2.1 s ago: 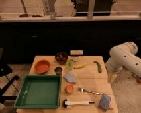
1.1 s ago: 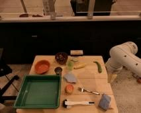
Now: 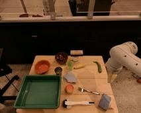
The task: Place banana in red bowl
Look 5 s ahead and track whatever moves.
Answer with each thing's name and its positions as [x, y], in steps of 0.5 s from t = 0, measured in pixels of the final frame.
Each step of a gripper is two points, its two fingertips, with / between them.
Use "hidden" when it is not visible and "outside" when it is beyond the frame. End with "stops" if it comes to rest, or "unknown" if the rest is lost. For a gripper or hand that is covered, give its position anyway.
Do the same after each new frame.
robot's right gripper: [109, 82]/[105, 66] [109, 82]/[105, 66] [107, 78]/[103, 63] [105, 76]/[101, 62] [105, 77]/[101, 63] [100, 77]/[96, 64] [94, 78]/[90, 65] [92, 76]/[88, 63] [91, 75]/[87, 62] [91, 75]/[87, 62] [88, 75]/[83, 62]

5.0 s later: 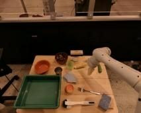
yellow banana: [80, 66] [80, 66] [80, 66] [80, 66] [80, 66] [80, 66] [80, 66] [81, 69] [82, 70] [81, 69] [78, 66]
robot's right gripper: [88, 75]/[83, 62] [87, 74]/[82, 62] [87, 73]/[82, 62] [86, 73]/[82, 61] [85, 73]/[81, 61] [85, 73]/[81, 62] [86, 73]/[82, 63] [85, 71]/[84, 66] [86, 69]/[86, 69] [85, 68]/[85, 68] [82, 65]/[81, 65]

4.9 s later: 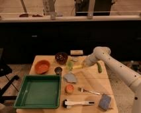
yellow banana: [78, 67] [76, 64] [71, 63] [67, 63] [63, 62] [59, 61] [59, 61] [57, 61] [52, 61] [49, 63] [47, 63]
robot's right gripper: [83, 66]/[82, 65] [79, 63]/[79, 63] [77, 62]/[77, 61] [71, 60]/[71, 60] [67, 59]/[67, 58] [63, 59]/[63, 58] [63, 59]/[63, 58] [62, 58]/[61, 57] [56, 57]/[55, 57] [53, 60]/[52, 59] [50, 60]/[50, 60]

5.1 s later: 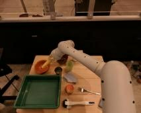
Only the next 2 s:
yellow banana: [46, 63] [45, 63] [43, 63] [42, 63] [41, 63]
robot's right gripper: [50, 60]/[49, 60] [48, 60]/[48, 60] [46, 60]/[45, 59] [45, 60]/[44, 59] [45, 60]/[44, 60]

